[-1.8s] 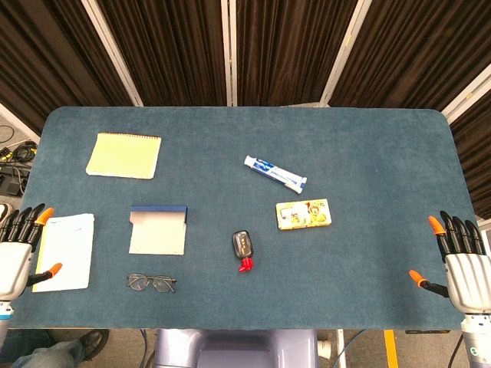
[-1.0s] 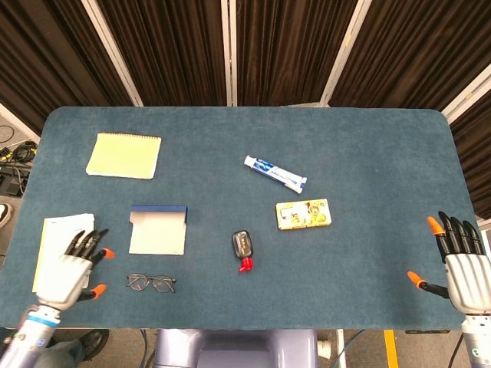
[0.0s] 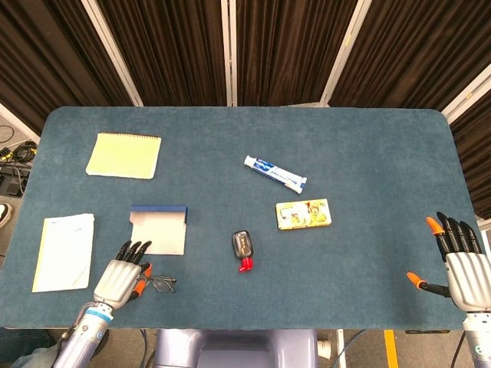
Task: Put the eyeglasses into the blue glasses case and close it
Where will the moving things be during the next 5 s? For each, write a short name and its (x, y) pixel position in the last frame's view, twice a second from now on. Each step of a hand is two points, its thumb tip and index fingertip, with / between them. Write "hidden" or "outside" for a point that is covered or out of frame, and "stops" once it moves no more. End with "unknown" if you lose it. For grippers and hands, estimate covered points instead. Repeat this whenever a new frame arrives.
thin-framed eyeglasses: (151, 283) (151, 283) (150, 284) (153, 270) (160, 247) (163, 230) (162, 226) (163, 225) (164, 222) (164, 218) (163, 218)
left robot hand: (143, 281)/(148, 276) (147, 282)/(150, 277) (148, 281)/(150, 278) (152, 266)/(154, 264) (158, 244)/(160, 242) (161, 228)/(163, 226) (160, 229)/(163, 207) (162, 232)/(168, 185) (166, 220)/(171, 174) (164, 218)/(169, 172) (177, 226)/(187, 181)

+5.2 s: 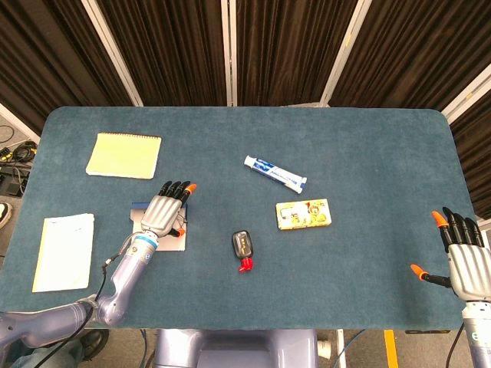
left robot hand: (184, 231)/(196, 186) (180, 222)/(189, 177) (175, 219)/(182, 173) (170, 224)/(179, 179) (170, 217)/(176, 172) (166, 226)/(174, 179) (150, 254)/(162, 209) (158, 253)/(168, 219) (161, 253)/(170, 219) (162, 252)/(169, 219) (160, 249)/(167, 218)

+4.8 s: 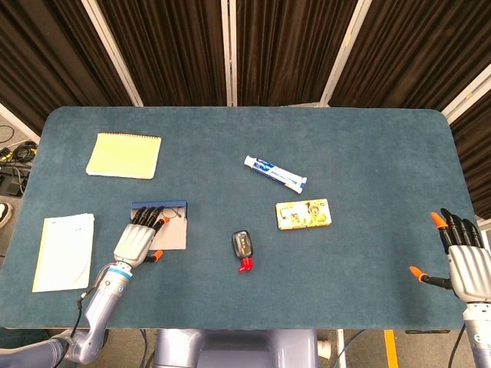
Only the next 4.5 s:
thin-framed eyeglasses: (160, 211) (160, 206) (160, 203) (161, 203) (160, 213) (156, 230) hidden hidden hidden hidden
blue glasses case: (159, 225) (158, 219) (159, 211) (161, 209) (160, 217) (157, 231) (158, 239) stops
left robot hand: (162, 251)/(169, 220) (158, 245)/(163, 215) (158, 232)/(163, 210) (158, 226)/(162, 215) (152, 234)/(155, 229) (144, 242)/(147, 237) (151, 241)/(155, 235) (152, 246)/(162, 215) (155, 251)/(168, 215) (159, 250)/(169, 226)

